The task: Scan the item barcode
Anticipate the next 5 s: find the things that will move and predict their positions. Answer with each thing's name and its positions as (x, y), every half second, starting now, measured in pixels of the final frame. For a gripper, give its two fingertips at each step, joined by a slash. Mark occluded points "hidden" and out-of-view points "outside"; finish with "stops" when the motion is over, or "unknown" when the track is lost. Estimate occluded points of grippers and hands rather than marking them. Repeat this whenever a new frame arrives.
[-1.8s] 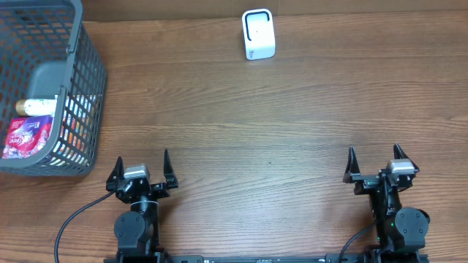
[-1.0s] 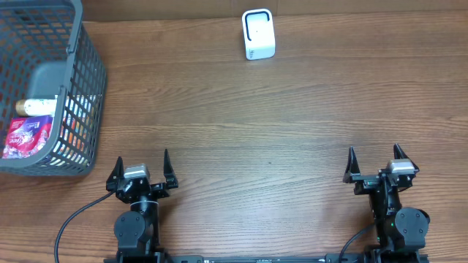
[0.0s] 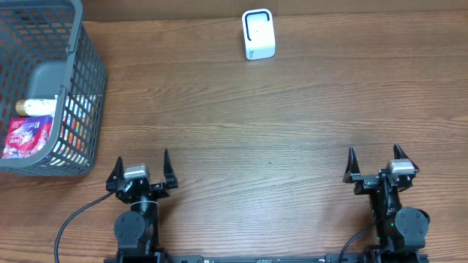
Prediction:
robot's left gripper: (123, 158)/(163, 152) (123, 158)/(163, 152) (123, 158)/(163, 152) (123, 158)/(163, 152) (123, 158)/(163, 152) (144, 151)/(182, 154) (167, 147)/(205, 172) (144, 146)/(186, 156) (158, 135)/(195, 134) (161, 136)/(198, 130) (151, 132)/(189, 123)

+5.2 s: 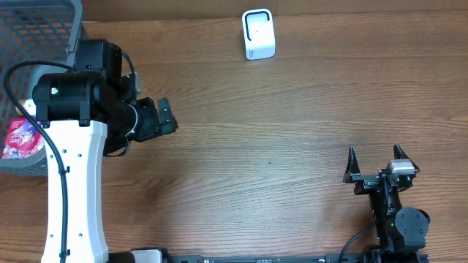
pink and purple packet: (29, 137) (29, 137) (29, 137) (29, 137) (29, 137) (29, 137) (29, 137) hidden (26, 85) (139, 39) (219, 100)
robot's left gripper: (134, 141)/(175, 127) (94, 148)/(137, 127) (99, 141)/(141, 121) outside outside/(13, 81) (28, 140)/(56, 125) (31, 144)/(56, 132) (45, 146)/(46, 146) outside (165, 37)/(165, 37) (244, 103)/(244, 103)

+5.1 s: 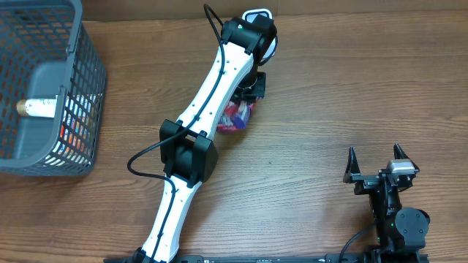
pink and purple packet: (235, 112) (245, 118) stops
small orange pack: (70, 135) (70, 135) (70, 135) (70, 135) (70, 135) (70, 135) (65, 129) (51, 115) (37, 81) (147, 68) (266, 108)
robot's left gripper: (239, 102)/(246, 103) (193, 72)/(234, 69) outside/(30, 64) outside/(5, 77) (7, 127)/(38, 96) (41, 142)/(66, 113) (68, 155)/(88, 130) (75, 141)/(75, 140) (17, 76)/(17, 75) (156, 31)/(157, 30) (286, 107)/(287, 107)

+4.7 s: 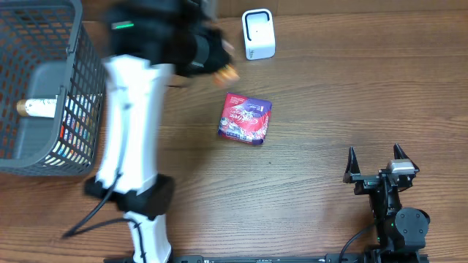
small orange pack: (225, 75) (292, 130) (288, 130) (285, 131) stops
robot's left gripper: (227, 65)/(228, 65) (295, 124)/(296, 124) (269, 120)/(292, 126) (220, 49)/(261, 49) (47, 37)/(94, 13) outside/(14, 52) outside outside/(25, 72) (30, 112)/(56, 84) (47, 112)/(70, 88) (63, 119)/(85, 94)

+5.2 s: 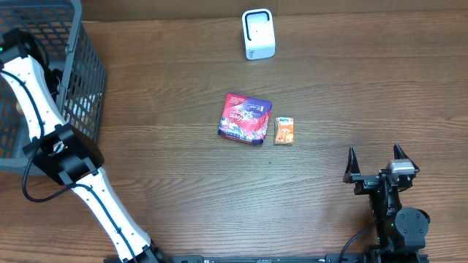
white tube with gold cap: (51, 107) (51, 107) (51, 107) hidden (13, 69) hidden (35, 99) (35, 99) (36, 99) (40, 102) (40, 102)
robot's left gripper: (58, 118)/(80, 93) (58, 119)/(77, 95) (66, 109)/(66, 109) (55, 97)/(55, 97) outside (50, 24)/(59, 14) outside/(4, 43) (12, 127)/(42, 97) (51, 150)/(78, 128) (67, 151)/(95, 135) (78, 140)/(79, 139)

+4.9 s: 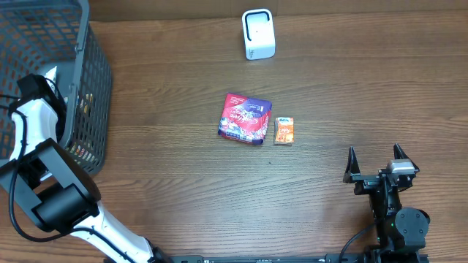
yellow snack bag: (72, 128) (56, 107) (15, 55) (132, 69) (194, 97) (200, 118) stops
robot's left gripper: (78, 141)/(80, 139) (59, 119)/(59, 119) (12, 64)/(12, 64) (152, 66)/(152, 66) (200, 112)/(200, 112) (190, 123)/(211, 120) (171, 64)/(196, 60) (68, 55)/(108, 40) outside/(11, 50) (10, 88)/(49, 71) (36, 97)/(69, 86)

